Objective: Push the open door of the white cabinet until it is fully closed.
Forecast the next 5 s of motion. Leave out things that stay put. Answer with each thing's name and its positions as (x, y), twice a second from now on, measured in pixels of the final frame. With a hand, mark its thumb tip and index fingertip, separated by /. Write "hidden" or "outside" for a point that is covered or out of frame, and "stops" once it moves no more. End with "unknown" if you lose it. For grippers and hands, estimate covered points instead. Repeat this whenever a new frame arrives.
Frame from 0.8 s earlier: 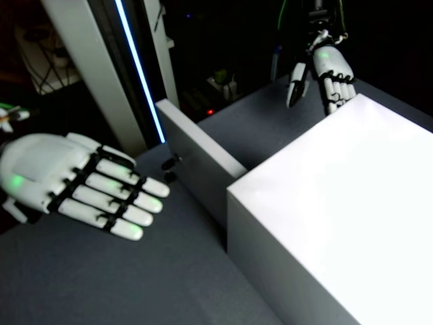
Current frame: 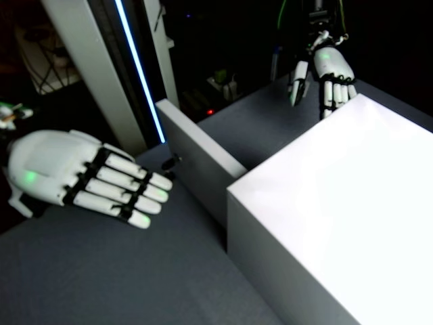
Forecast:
white cabinet door: (200, 166) (205, 164) (214, 161) (238, 156) (255, 154) (265, 155) (278, 159) hidden hidden hidden hidden
left robot hand: (135, 163)/(170, 185) (146, 155)/(184, 170) (161, 148)/(198, 155) (183, 142)/(216, 143) (203, 137)/(231, 135) (221, 135)/(248, 130) (235, 139)/(262, 133) (246, 145)/(275, 139) (248, 147)/(278, 141) (227, 135)/(262, 127) (211, 126)/(250, 116)
right robot hand: (294, 105)/(327, 120) (294, 105)/(329, 119) (295, 105)/(330, 118) (297, 104)/(333, 116) (298, 103)/(334, 115) (299, 103)/(336, 114) (299, 102)/(337, 113) stops

